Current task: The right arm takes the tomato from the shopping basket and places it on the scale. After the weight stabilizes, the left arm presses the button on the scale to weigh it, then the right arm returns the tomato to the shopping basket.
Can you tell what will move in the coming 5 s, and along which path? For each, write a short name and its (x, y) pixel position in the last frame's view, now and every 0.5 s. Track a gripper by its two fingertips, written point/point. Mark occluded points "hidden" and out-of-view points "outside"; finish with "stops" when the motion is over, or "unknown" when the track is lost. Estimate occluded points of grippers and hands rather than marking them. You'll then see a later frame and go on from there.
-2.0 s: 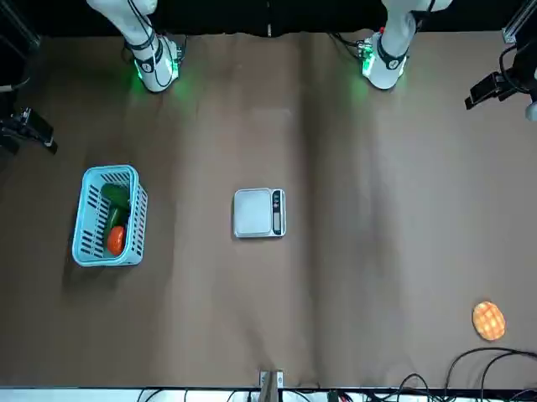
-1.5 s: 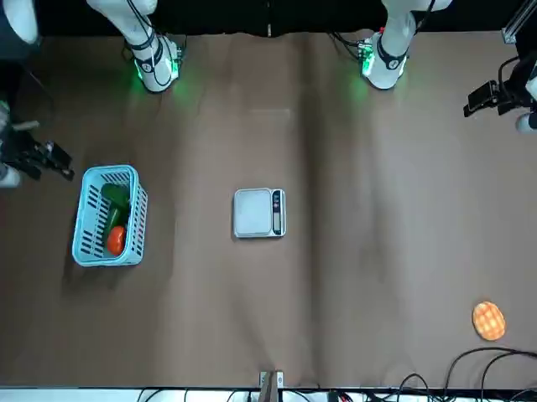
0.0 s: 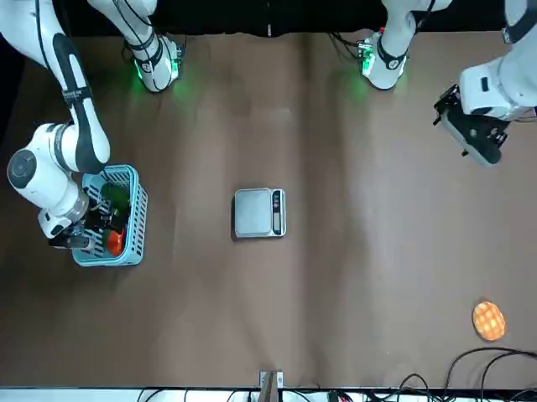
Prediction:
red tomato: (117, 240) (117, 240) (117, 240) (117, 240) (116, 240) (114, 239) (104, 230) (101, 223) (146, 216) (206, 210) (240, 207)
left gripper: (124, 219)/(118, 233) (123, 225)/(115, 235) (122, 229)/(114, 238) (122, 232)/(115, 240) (122, 234)/(115, 241) (119, 231)/(113, 239) (112, 219)/(104, 230) (111, 208)/(102, 221) (154, 200)/(147, 213) (214, 196)/(206, 206) (249, 197)/(239, 205)
right gripper: (434, 123)/(437, 125) (435, 124)/(439, 126) (431, 139)/(435, 141) (419, 177)/(422, 179) (409, 196)/(412, 197) (403, 198)/(406, 199) (401, 197)/(404, 199) (398, 197)/(401, 199) (395, 198)/(398, 199) stops

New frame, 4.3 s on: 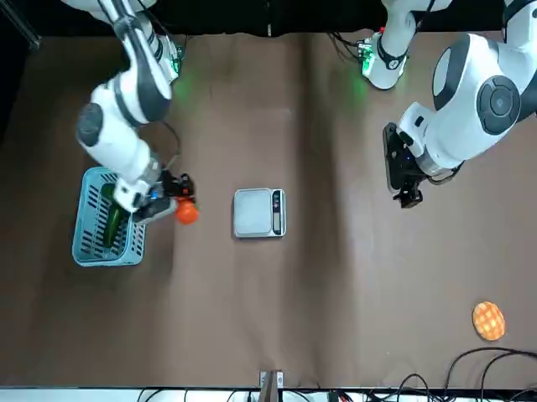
red tomato: (186, 210) (230, 209) (245, 205) (249, 210) (248, 214) (246, 217) (244, 219) (241, 221) (237, 223) stops
left gripper: (194, 194)/(186, 206) (238, 197)/(228, 206) (252, 195)/(242, 204) (255, 200)/(245, 209) (254, 204)/(244, 212) (252, 206)/(243, 215) (250, 208)/(240, 218) (246, 210)/(237, 220) (243, 212)/(234, 222) (236, 212)/(224, 223) (215, 212)/(197, 224)
right gripper: (394, 198)/(397, 199) (394, 198)/(397, 199) (394, 198)/(397, 199) (394, 198)/(397, 199) (384, 195)/(387, 196) (372, 191)/(375, 192) (362, 187)/(365, 188) (353, 185)/(356, 186) (344, 182)/(348, 183) (331, 179)/(334, 180) (316, 178)/(319, 179)

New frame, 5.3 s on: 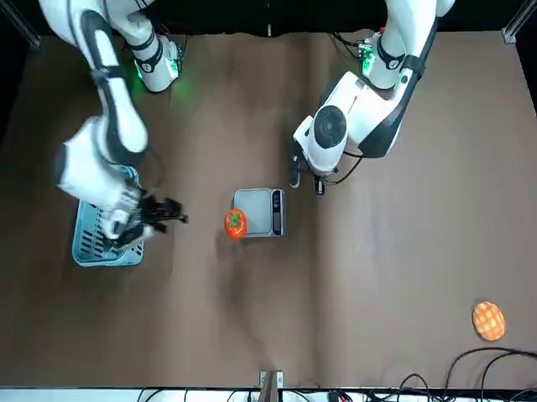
left gripper: (188, 219)/(167, 229) (121, 212)/(102, 226) (72, 171)/(67, 175) (64, 156)/(62, 162) stops
right gripper: (315, 180)/(319, 181) (301, 187)/(305, 187) (289, 194)/(292, 195) (281, 197)/(284, 198) (279, 201)/(283, 202) stops

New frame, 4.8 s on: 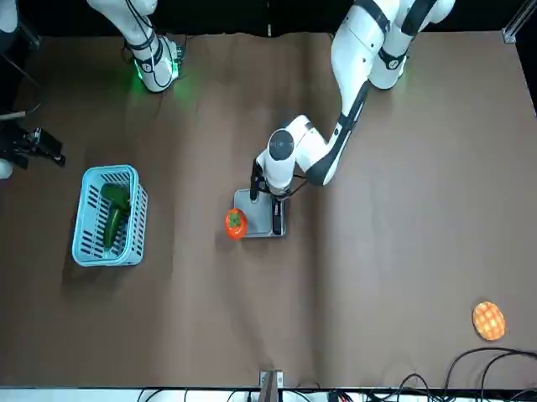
red tomato: (236, 224) (236, 224) (236, 224) (236, 224) (236, 224) (236, 224) (236, 224) (236, 224) (236, 224) (236, 224) (225, 227)
left gripper: (65, 159)/(63, 166) (73, 158)/(70, 165) (108, 155)/(105, 162) (158, 182)/(148, 191) (203, 207)/(190, 219) (225, 219)/(216, 232) (230, 222)/(221, 237) (232, 224)/(225, 238) (236, 221)/(229, 234) (237, 220)/(231, 233) (226, 222)/(220, 235)
right gripper: (275, 203)/(279, 204) (284, 205)/(288, 206) (308, 204)/(311, 205) (350, 197)/(353, 198) (397, 175)/(400, 177) (427, 155)/(430, 158) (433, 148)/(435, 153) (445, 143)/(447, 149) (461, 127)/(462, 133) (461, 116)/(464, 121) (454, 111)/(456, 117)

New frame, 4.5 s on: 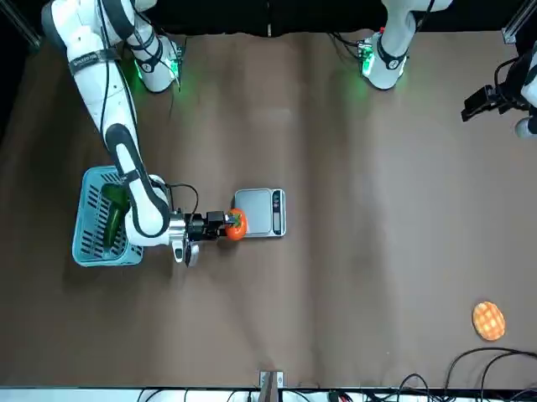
red tomato: (236, 224) (224, 227) (212, 230) (182, 235) (117, 244) (89, 247) (101, 235) (107, 232) (111, 232) stops
left gripper: (237, 219)/(231, 233) (226, 222)/(219, 235) (215, 225)/(207, 237) (187, 229)/(178, 240) (125, 235)/(115, 245) (99, 237)/(89, 248) (111, 228)/(102, 238) (117, 226)/(108, 235) (121, 228)/(112, 236) stops
right gripper: (461, 115)/(464, 121) (453, 111)/(456, 117) (445, 107)/(448, 112) (441, 103)/(444, 109) (446, 101)/(448, 107) (446, 102)/(449, 109) stops

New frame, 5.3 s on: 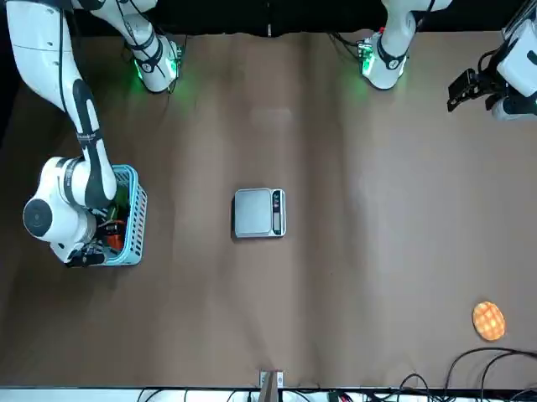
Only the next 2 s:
left gripper: (125, 229)/(111, 240) (114, 225)/(101, 235) (95, 208)/(85, 217) (75, 191)/(68, 198) (55, 173)/(52, 179)

